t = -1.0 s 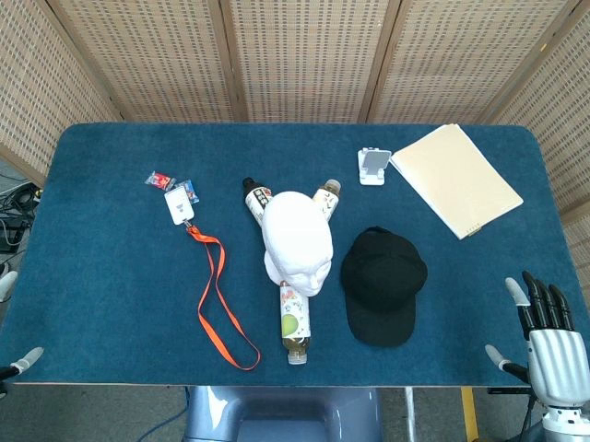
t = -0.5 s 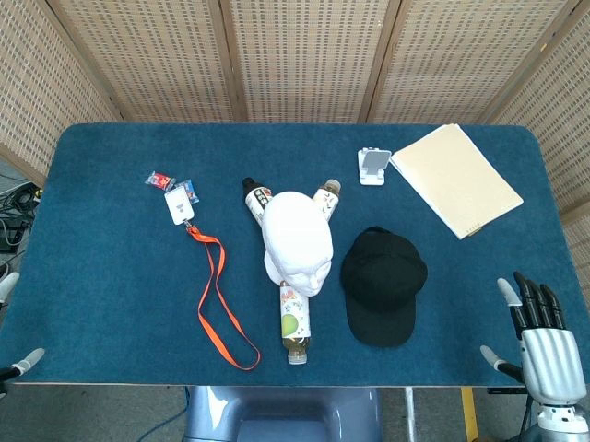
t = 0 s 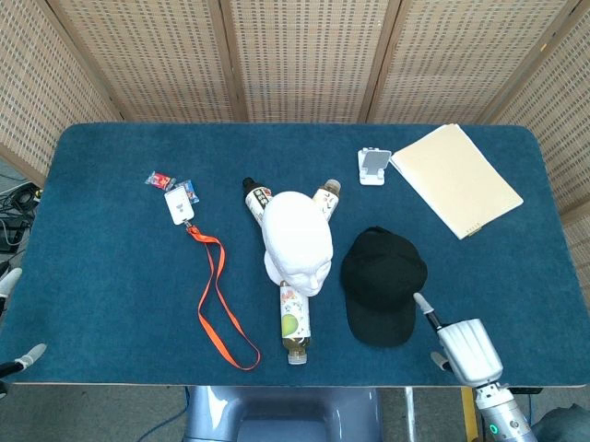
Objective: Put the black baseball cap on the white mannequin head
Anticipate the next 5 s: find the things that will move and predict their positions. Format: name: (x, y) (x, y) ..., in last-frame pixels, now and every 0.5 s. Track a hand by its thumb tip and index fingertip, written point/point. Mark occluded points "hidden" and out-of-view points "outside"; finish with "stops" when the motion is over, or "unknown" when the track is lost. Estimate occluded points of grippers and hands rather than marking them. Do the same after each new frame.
black baseball cap: (383, 285) (383, 285) (383, 285) (383, 281) (387, 262) (396, 239) (402, 225) (408, 201) (403, 151) (347, 165) (316, 189)
right robot hand: (434, 355)/(416, 295) (394, 365)/(363, 316) (376, 343)/(343, 312) (377, 327)/(342, 303) (386, 305)/(357, 285) (399, 275)/(383, 261) (415, 254)/(407, 245) (435, 223)/(426, 212) (445, 176)/(438, 164) (391, 203)/(382, 194) (350, 226)/(343, 217)

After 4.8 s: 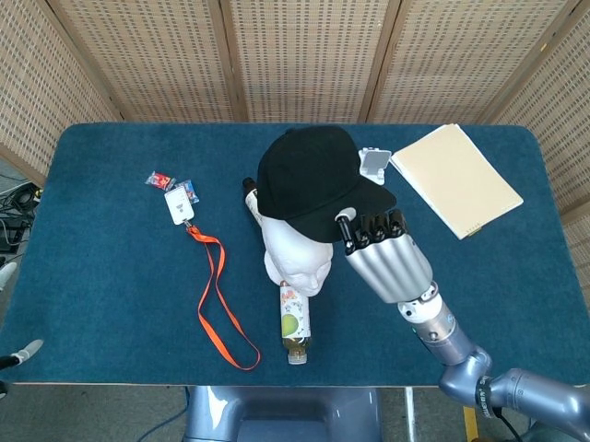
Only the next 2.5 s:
black baseball cap: (320, 183) (310, 198) (309, 219) (309, 238) stops
right robot hand: (358, 221)/(351, 212) (338, 234)/(331, 226) (341, 252)/(335, 245) (343, 269)/(338, 262) (340, 279)/(307, 255) (406, 279)/(364, 253)

